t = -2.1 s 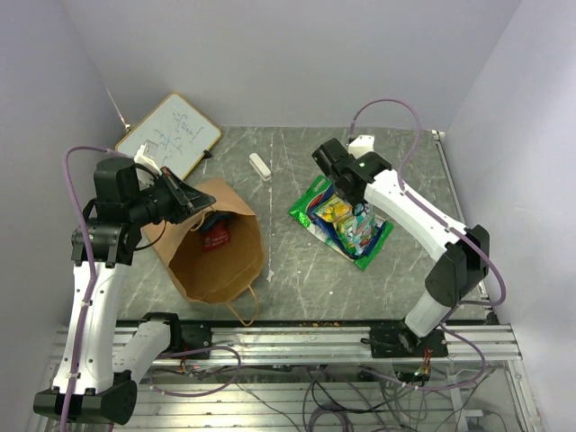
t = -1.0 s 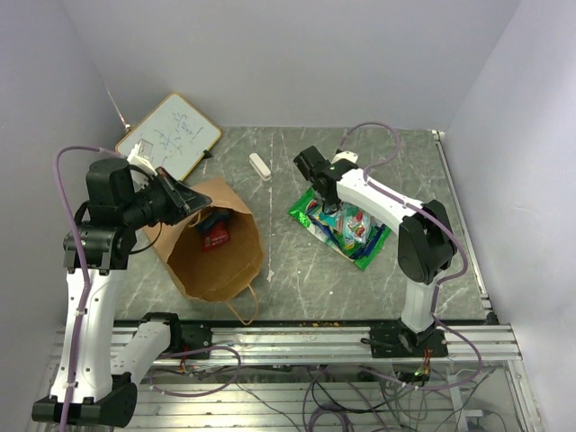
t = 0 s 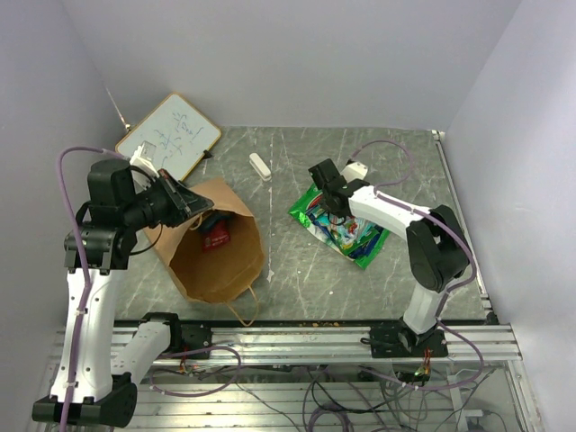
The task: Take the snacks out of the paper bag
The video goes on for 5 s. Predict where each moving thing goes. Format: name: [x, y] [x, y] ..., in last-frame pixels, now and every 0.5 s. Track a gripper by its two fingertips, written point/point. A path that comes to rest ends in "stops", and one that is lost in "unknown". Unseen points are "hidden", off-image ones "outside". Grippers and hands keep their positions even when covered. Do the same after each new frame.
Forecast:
robot's left gripper: [212, 202]/[212, 202] [214, 203]/[214, 203] [215, 204]/[215, 204] [215, 204]/[215, 204] [215, 205]/[215, 205] [209, 218]/[209, 218] [211, 216]/[211, 216] [215, 215]/[215, 215] [217, 216]/[217, 216] [216, 219]/[216, 219] [214, 221]/[214, 221]
robot's right gripper: [330, 204]/[331, 205] [324, 200]/[329, 203] [319, 196]/[335, 202] [311, 184]/[330, 186] [271, 228]/[287, 210] [250, 279]/[249, 253] [219, 283]/[212, 262] [210, 267]/[205, 248] [217, 268]/[212, 250] [215, 259]/[211, 241] [212, 248]/[209, 235]

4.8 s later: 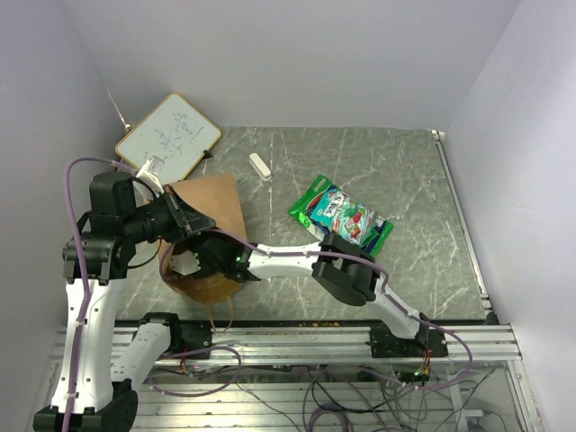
brown paper bag: [203, 236] [204, 235] [207, 236] [209, 238] [208, 240] [205, 246] [206, 251] [207, 251] [204, 245] stops
red snack packet: hidden hidden hidden hidden [220, 234] hidden hidden hidden hidden hidden [213, 256]
robot's left gripper: [215, 221]/[215, 221] [214, 222]/[214, 222] [213, 217]/[213, 217] [212, 214]/[212, 214] [212, 214]/[212, 214] [211, 206]/[211, 206] [212, 210]/[212, 210] [214, 210]/[214, 210] [213, 214]/[213, 214] [208, 214]/[208, 214] [206, 212]/[206, 212]
robot's right gripper: [212, 252]/[208, 235] [212, 242]/[211, 240] [213, 246]/[212, 245] [218, 251]/[218, 250] [219, 256]/[218, 254] [220, 252]/[219, 241] [229, 257]/[224, 245] [225, 259]/[218, 246] [213, 240]/[211, 235] [211, 232]/[211, 231] [219, 253]/[219, 252]

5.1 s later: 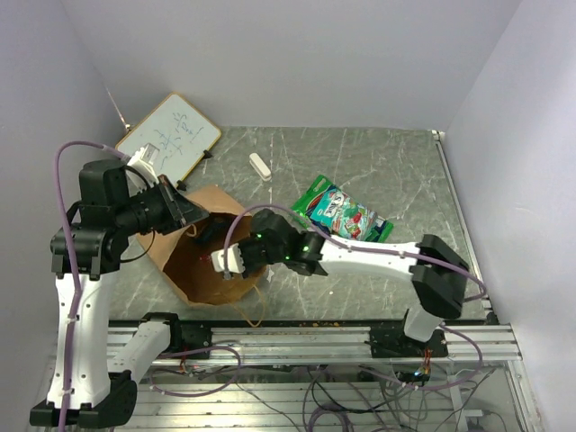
red snack packet: [213, 256] [240, 236] hidden hidden hidden hidden hidden hidden hidden [322, 203] hidden
robot's right gripper: [224, 256]/[224, 255] [253, 239]/[253, 237] [321, 174]/[322, 173] [348, 196]/[349, 196] [342, 199]/[343, 198] [328, 213]/[332, 211] [324, 216]/[333, 211] [320, 216]/[335, 207] [299, 193]/[325, 181] [289, 203]/[316, 186] [259, 235]/[267, 199]

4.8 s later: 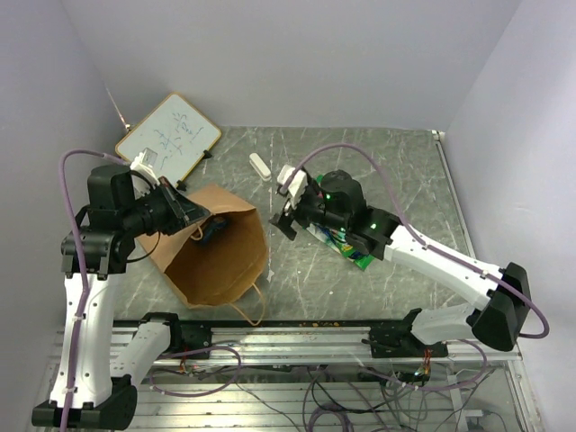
robot's left gripper: [208, 211]/[208, 211] [208, 213]/[208, 213] [211, 207]/[211, 207] [215, 207]/[215, 207] [213, 204]/[213, 204] [214, 209]/[214, 209] [216, 210]/[216, 210] [217, 207]/[217, 207] [215, 207]/[215, 207] [217, 209]/[217, 209] [222, 206]/[222, 206]
robot's right gripper: [270, 220]/[286, 189] [251, 256]/[248, 219] [237, 276]/[228, 245] [220, 273]/[212, 251] [212, 267]/[206, 246] [213, 255]/[209, 238] [216, 257]/[213, 237] [213, 256]/[209, 233] [209, 255]/[204, 232] [204, 255]/[199, 231] [195, 255]/[191, 231]

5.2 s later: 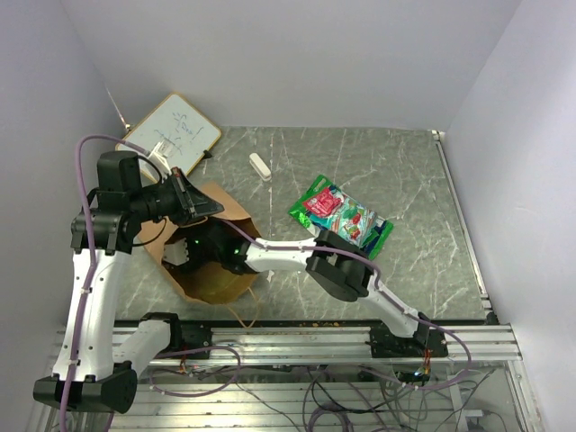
robot's left gripper: [223, 207]/[223, 207] [223, 209]/[223, 209] [222, 212]/[222, 212] [218, 211]/[218, 211] [210, 206]/[210, 206] [204, 203]/[204, 203] [206, 202]/[206, 202] [211, 205]/[211, 205] [215, 207]/[215, 207] [213, 211]/[213, 211] [210, 219]/[210, 219]
robot's right gripper: [189, 250]/[186, 226] [189, 244]/[186, 223] [186, 238]/[185, 224] [181, 231]/[180, 230] [188, 235]/[188, 234] [198, 242]/[198, 241] [208, 241]/[208, 239] [209, 252]/[206, 240] [204, 256]/[197, 235] [198, 244]/[193, 227] [197, 230]/[196, 227]

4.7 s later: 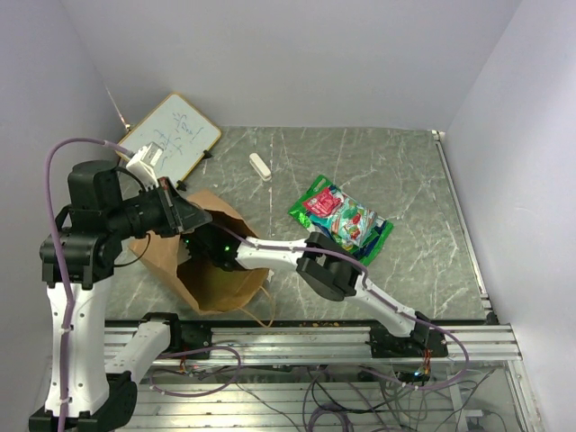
brown paper bag: [201, 253] [201, 256] [202, 260] [202, 259] [203, 257] [221, 239] [235, 215] [221, 219] [208, 227] [202, 231] [199, 233]
blue snack packet: hidden hidden hidden [206, 253] [224, 240] [278, 192] hidden hidden [347, 205] stops
robot's left gripper: [211, 216]/[211, 216] [207, 220]/[207, 220] [201, 217]/[201, 217] [202, 208]/[202, 208] [206, 201]/[206, 201] [217, 171]/[217, 171] [217, 173]/[217, 173] [195, 201]/[195, 201] [174, 229]/[174, 229] [159, 246]/[160, 245] [134, 258]/[164, 241]
robot's right gripper: [200, 235]/[197, 226] [197, 233]/[196, 230] [199, 244]/[198, 240] [204, 249]/[204, 245] [214, 251]/[214, 246] [268, 182]/[271, 177] [323, 148]/[328, 147] [335, 177]/[339, 177] [337, 188]/[341, 188] [341, 186]/[345, 185] [346, 192]/[349, 191]

